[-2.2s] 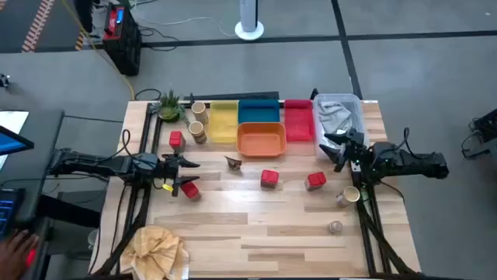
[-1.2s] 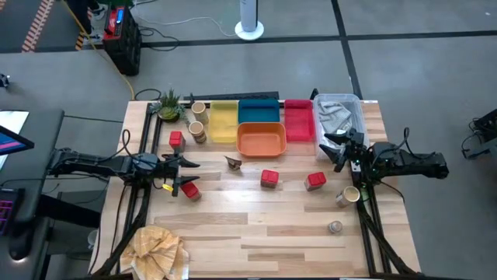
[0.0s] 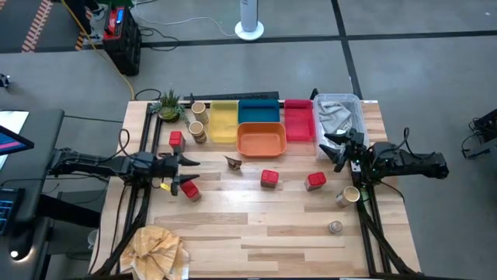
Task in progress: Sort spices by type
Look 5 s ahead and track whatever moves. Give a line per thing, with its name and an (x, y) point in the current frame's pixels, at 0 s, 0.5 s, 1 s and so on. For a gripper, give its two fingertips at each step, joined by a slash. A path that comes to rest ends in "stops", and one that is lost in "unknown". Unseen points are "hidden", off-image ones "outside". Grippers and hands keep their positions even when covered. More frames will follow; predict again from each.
robot's left gripper: (200, 165)/(200, 175) (200, 163)/(200, 172) (200, 146)/(203, 155) (199, 136)/(203, 144) (191, 126)/(199, 138) (193, 122)/(201, 135) (194, 121)/(202, 133) (196, 124)/(203, 135) (193, 127)/(198, 138) (212, 105)/(218, 116) (223, 99)/(229, 109)
robot's right gripper: (319, 145)/(324, 134) (319, 144)/(324, 134) (328, 131)/(330, 124) (304, 148)/(308, 136) (291, 155)/(296, 137) (279, 163)/(284, 145) stops

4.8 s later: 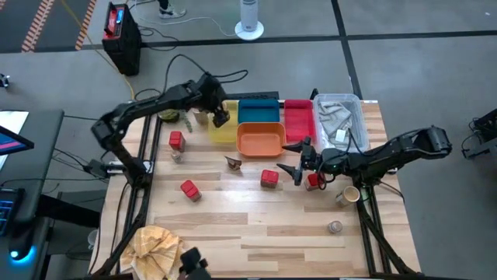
tan spice cup: (200, 113) (200, 113) (200, 113) (200, 113) hidden hidden (200, 123) (211, 121) (220, 120) (219, 123) (218, 125)
robot's left gripper: (220, 103)/(226, 113) (219, 102)/(227, 114) (211, 92)/(221, 105) (199, 99)/(208, 112) (194, 104)/(204, 116) (197, 108)/(203, 117) (196, 117)/(199, 127) (206, 116)/(209, 127) (214, 112)/(217, 123) (214, 117)/(217, 130) (215, 110)/(219, 125)

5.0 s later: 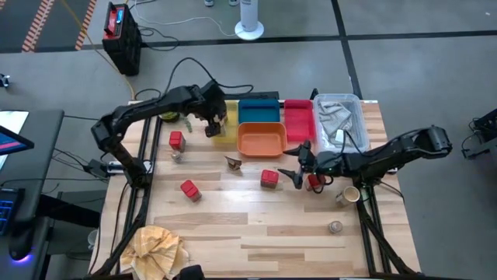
small brown spice packet: (234, 163) (234, 163) (234, 163) (234, 163) (234, 163) (234, 163) hidden (253, 130) (255, 133) (259, 138) hidden
robot's left gripper: (214, 111)/(218, 126) (216, 131)/(217, 147) (233, 152)/(230, 169) (234, 156)/(233, 162) (235, 157)/(234, 164) (234, 156)/(232, 167) (233, 160)/(233, 160) (252, 132)/(252, 132) (258, 131)/(258, 131) (258, 137)/(258, 141) (259, 140)/(258, 152)
robot's right gripper: (278, 169)/(283, 152) (284, 173)/(291, 154) (296, 179)/(304, 160) (296, 185)/(305, 167) (289, 184)/(299, 167) (277, 187)/(287, 170) stops

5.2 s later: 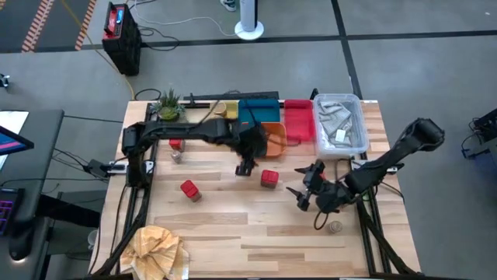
robot's left gripper: (260, 153)/(258, 165) (256, 167)/(254, 179) (245, 161)/(244, 173) (247, 159)/(247, 171) (249, 158)/(248, 170) (248, 158)/(247, 171) (248, 158)/(246, 171) (247, 157)/(245, 169) (239, 151)/(238, 164) (229, 153)/(229, 165) (221, 157)/(221, 169)
robot's right gripper: (286, 187)/(294, 170) (309, 185)/(316, 166) (323, 187)/(331, 169) (343, 193)/(352, 175) (347, 194)/(356, 175) (353, 199)/(362, 181) (355, 207)/(359, 188) (348, 208)/(348, 189) (338, 202)/(338, 186) (301, 193)/(299, 177) (279, 187)/(274, 173)

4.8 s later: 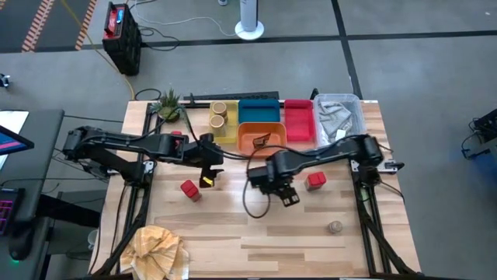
tan spice cup: hidden hidden hidden (267, 183) (267, 183) (267, 183) (267, 183) (267, 183) (267, 183) (255, 156) (241, 125)
robot's left gripper: (223, 156)/(223, 169) (220, 161)/(221, 173) (220, 165)/(221, 178) (233, 164)/(234, 177) (258, 169)/(258, 184) (272, 169)/(272, 188) (272, 174)/(269, 192) (270, 173)/(267, 192) (269, 177)/(267, 190) (256, 146)/(256, 161) (240, 115)/(244, 128)
robot's right gripper: (287, 191)/(281, 175) (276, 185)/(270, 171) (275, 188)/(268, 169) (282, 180)/(282, 159) (279, 172)/(286, 154) (285, 173)/(296, 155) stops

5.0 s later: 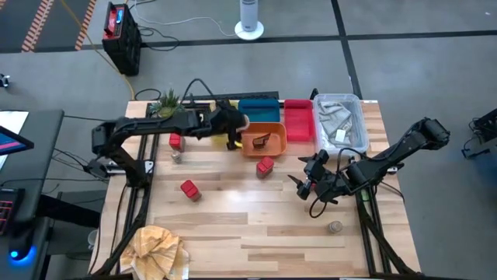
tan spice cup: (241, 125) (231, 120) (229, 120) (228, 120) (228, 121) (228, 121) (228, 121) (228, 121) (228, 121) (228, 121) hidden
red-lidded spice jar: (191, 191) (191, 191) (191, 191) (191, 191) (191, 191) hidden hidden hidden hidden (218, 175) (241, 134)
robot's left gripper: (240, 115)/(244, 128) (231, 107)/(236, 119) (229, 111)/(235, 125) (215, 125)/(219, 142) (205, 172)/(203, 189) (197, 179)/(192, 198) (193, 182)/(187, 200) (194, 181)/(187, 197) (194, 183)/(188, 194) (215, 170)/(212, 181) (236, 126)/(236, 137)

